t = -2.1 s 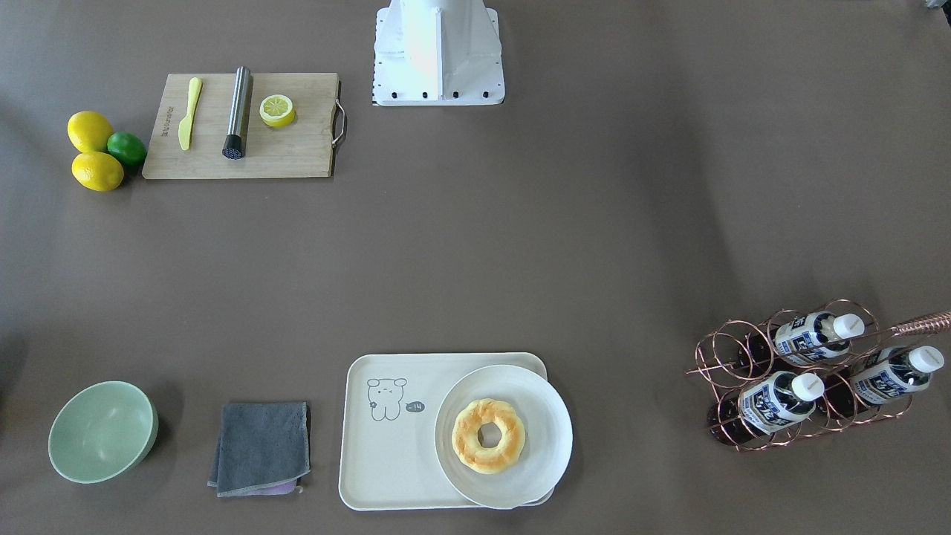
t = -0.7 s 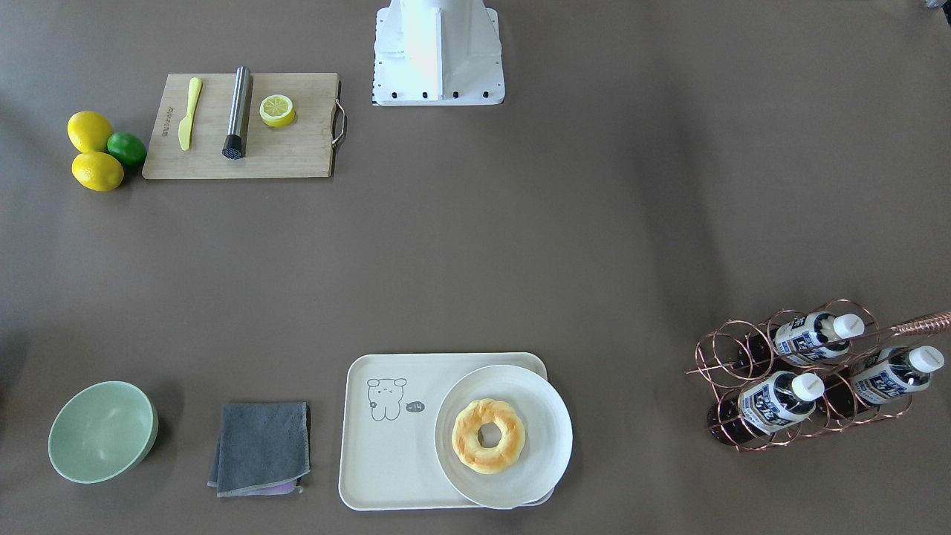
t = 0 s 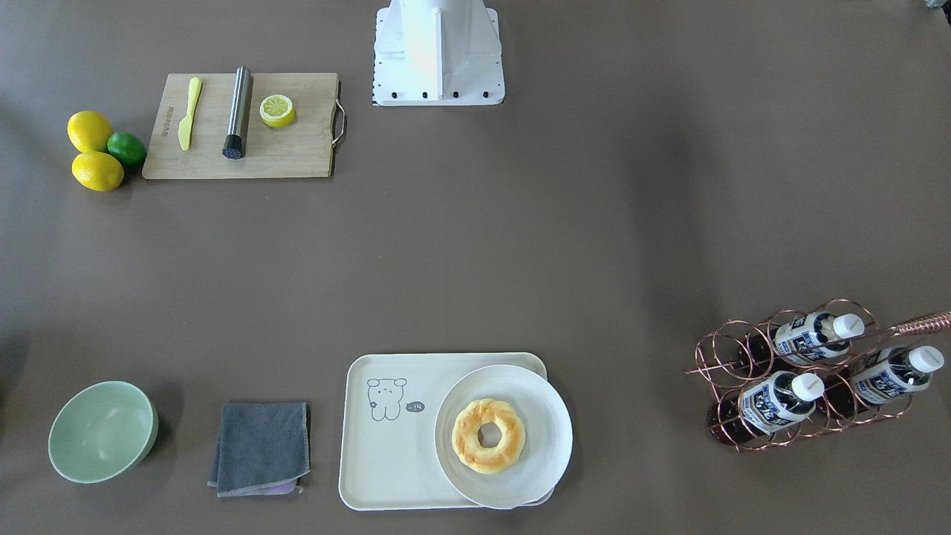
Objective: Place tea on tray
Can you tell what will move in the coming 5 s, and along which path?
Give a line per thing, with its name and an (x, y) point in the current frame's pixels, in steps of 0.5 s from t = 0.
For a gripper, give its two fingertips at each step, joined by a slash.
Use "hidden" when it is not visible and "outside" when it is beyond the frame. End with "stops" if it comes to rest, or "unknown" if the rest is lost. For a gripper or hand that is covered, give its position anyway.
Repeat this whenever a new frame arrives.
robot's left gripper: outside outside outside outside outside/(948, 218) (950, 252)/(891, 248) (898, 270)/(844, 275) (881, 294)/(828, 300) (871, 314)/(825, 321) (871, 323)/(823, 328) (868, 330)/(823, 334)

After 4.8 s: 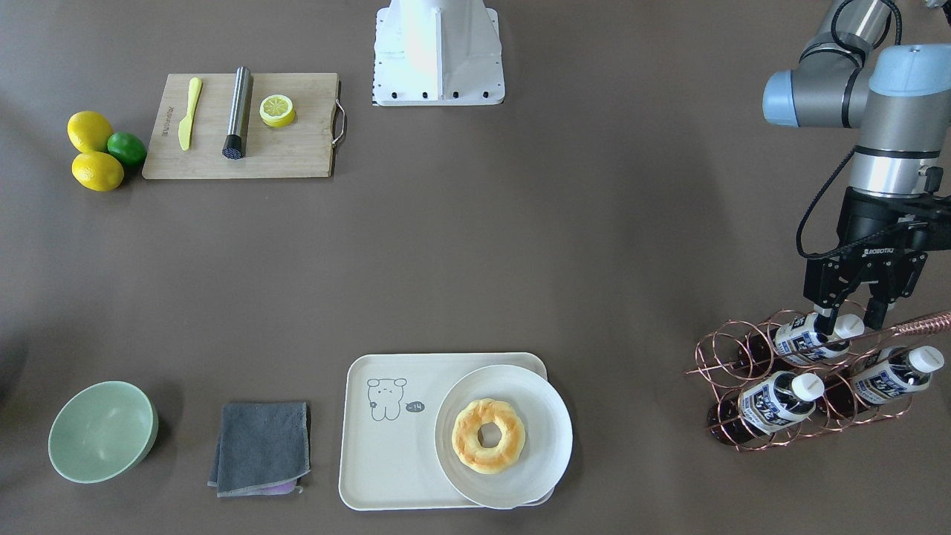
tea bottle with white cap: (799, 340) (798, 340) (797, 340) (811, 334) (798, 305) (779, 271) (759, 236) (632, 227) (491, 221) (458, 223) (437, 223)
robot's left gripper: (869, 328)/(823, 332) (865, 332)/(824, 335) (858, 334)/(831, 336) (874, 327)/(851, 328) (899, 307)/(875, 308) outside/(925, 260) (865, 213)/(837, 208) (651, 203)/(621, 195) (506, 195)/(480, 190) (458, 201)/(435, 195) (446, 189)/(423, 184)
robot's right gripper: outside outside outside outside outside outside outside outside (8, 259)/outside stops

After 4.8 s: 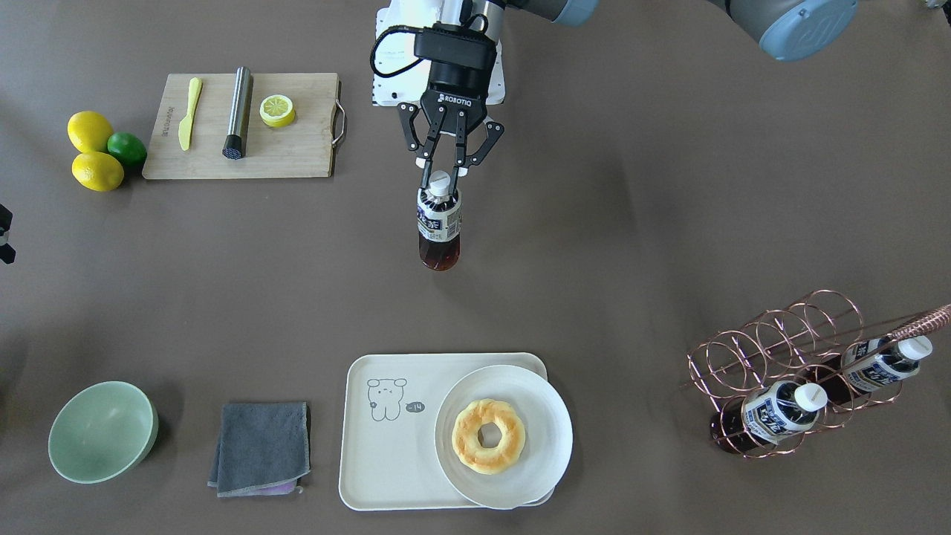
robot's left gripper: (450, 194)/(427, 189) (444, 187)/(422, 182) (447, 188)/(425, 183) (448, 187)/(427, 182) (456, 193)/(427, 186) (469, 179)/(412, 165) (518, 181)/(453, 161) (649, 213)/(588, 200) (790, 200)/(730, 190) (849, 202)/(793, 190) (861, 203)/(806, 191)
robot's right gripper: (10, 260)/outside (10, 259)/outside (10, 258)/outside (10, 259)/outside (10, 259)/outside (11, 259)/outside (70, 269)/outside (231, 245)/(164, 274) (365, 180)/(299, 208) (440, 148)/(376, 169) (470, 159)/(408, 175)

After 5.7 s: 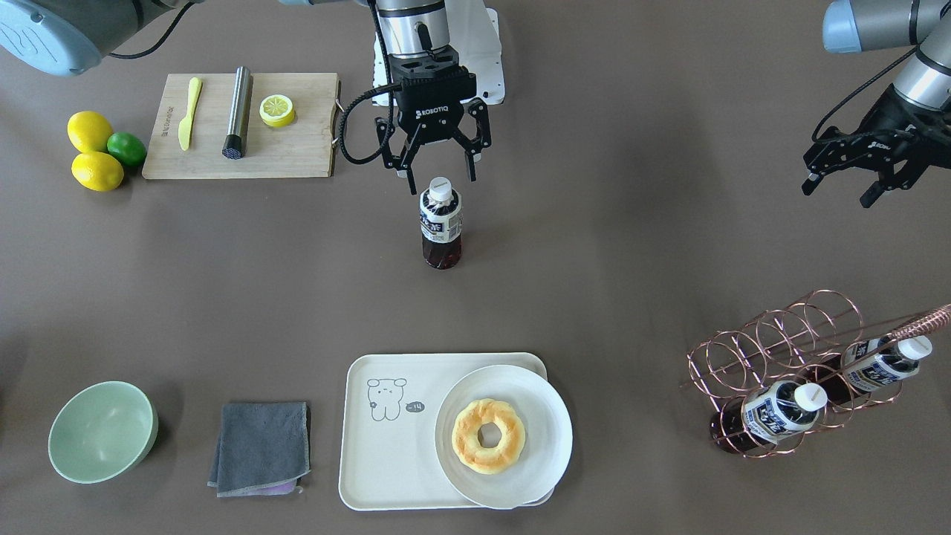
tea bottle with white cap: (440, 226) (440, 226) (440, 226) (440, 226) (440, 227) (440, 227) (417, 291) (393, 359) (370, 425) stops
robot's right gripper: (471, 180)/(416, 192) (473, 190)/(421, 203) (467, 195)/(419, 207) (463, 198)/(417, 208) (462, 197)/(421, 207) (454, 202)/(431, 208) (425, 238)/(400, 243) (403, 341)/(374, 344) (378, 421)/(350, 425) stops

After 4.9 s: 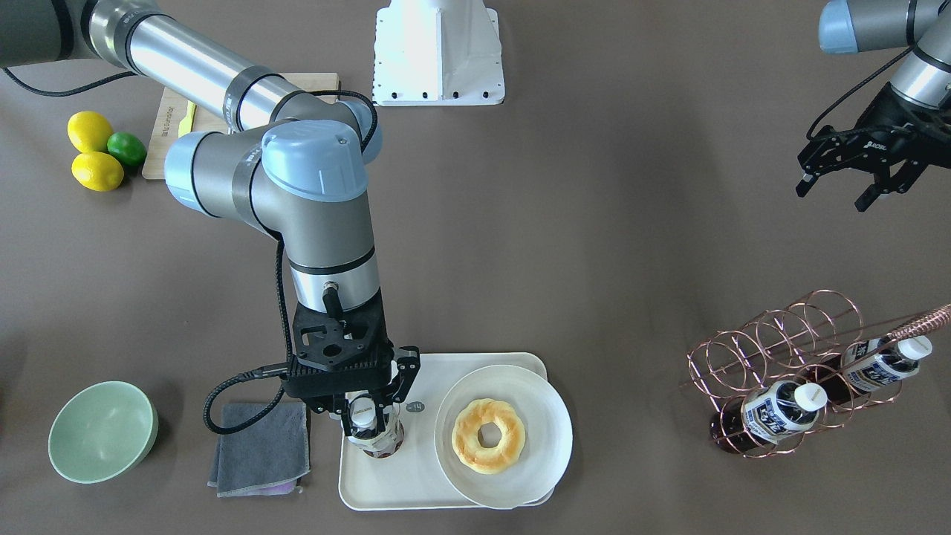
robot's left gripper: (857, 208)/(801, 194) (857, 208)/(801, 194) (857, 208)/(801, 194) (866, 201)/(810, 186) outside/(905, 163) outside outside outside outside outside outside
robot's right gripper: (380, 428)/(352, 431) (381, 429)/(352, 433) (404, 419)/(328, 429) (351, 413)/(266, 419) (158, 344)/(66, 348) outside outside outside outside stops

